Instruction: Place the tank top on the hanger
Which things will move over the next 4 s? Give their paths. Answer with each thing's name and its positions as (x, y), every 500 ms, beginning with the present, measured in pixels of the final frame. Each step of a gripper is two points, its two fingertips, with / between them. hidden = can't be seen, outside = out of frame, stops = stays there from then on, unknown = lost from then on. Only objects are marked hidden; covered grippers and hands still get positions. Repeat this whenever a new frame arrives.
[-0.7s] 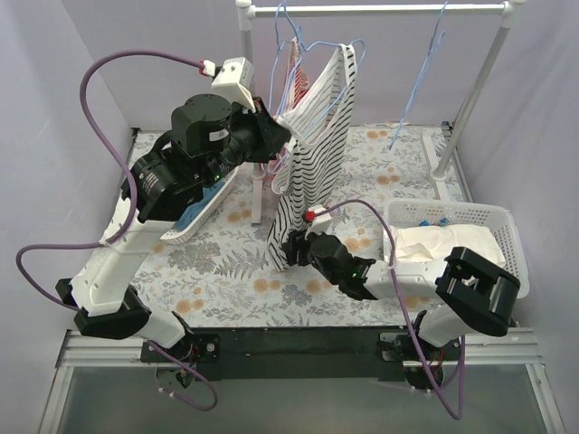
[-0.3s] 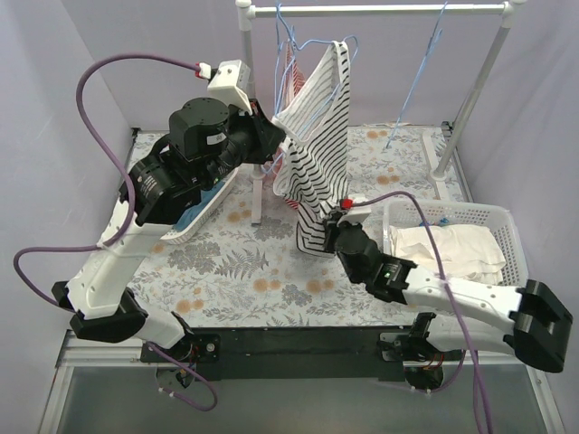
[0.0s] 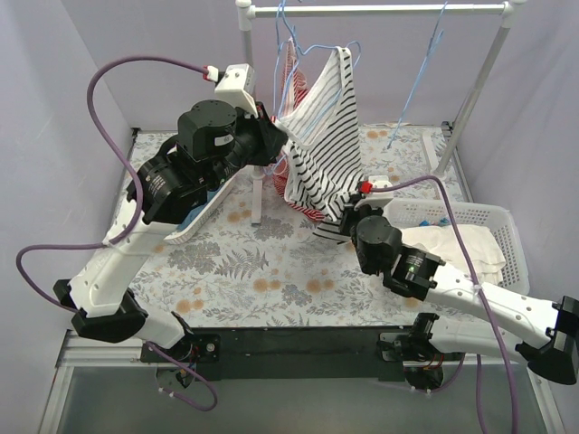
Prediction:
black-and-white striped tank top: (325, 150) (326, 150) (329, 141) (332, 133) (334, 135) (335, 142) (328, 148) stops
light blue wire hanger: (309, 90) (317, 95) (324, 89) (324, 79) (325, 80) (326, 87) (319, 90) stops
robot's left gripper: (282, 134)/(285, 134) (293, 135)/(296, 135) (306, 123)/(309, 123) (313, 107)/(316, 107) (310, 109)/(313, 109) (301, 115)/(331, 118) (276, 118)/(314, 124) (229, 179)/(262, 182) (236, 253)/(266, 250)
robot's right gripper: (346, 199)/(346, 199) (350, 183)/(350, 183) (345, 185)/(345, 185) (345, 188)/(345, 188) (344, 191)/(344, 191) (343, 194)/(343, 194) (334, 191)/(349, 188) (324, 236)/(342, 231) (329, 253)/(350, 247)

